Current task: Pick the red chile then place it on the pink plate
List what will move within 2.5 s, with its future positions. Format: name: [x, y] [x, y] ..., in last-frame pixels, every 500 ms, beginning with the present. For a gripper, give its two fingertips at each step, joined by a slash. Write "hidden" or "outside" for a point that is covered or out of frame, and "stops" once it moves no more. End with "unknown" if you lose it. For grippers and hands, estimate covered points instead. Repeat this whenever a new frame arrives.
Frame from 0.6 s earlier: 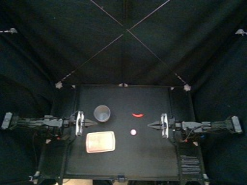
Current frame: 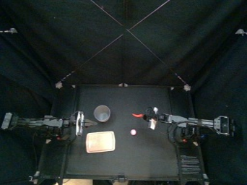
right gripper: [142, 118]/[142, 116] [138, 121]/[138, 110] [136, 120]/[137, 110] [135, 119]/[138, 111] [136, 117]/[138, 113] [137, 116]/[138, 114]

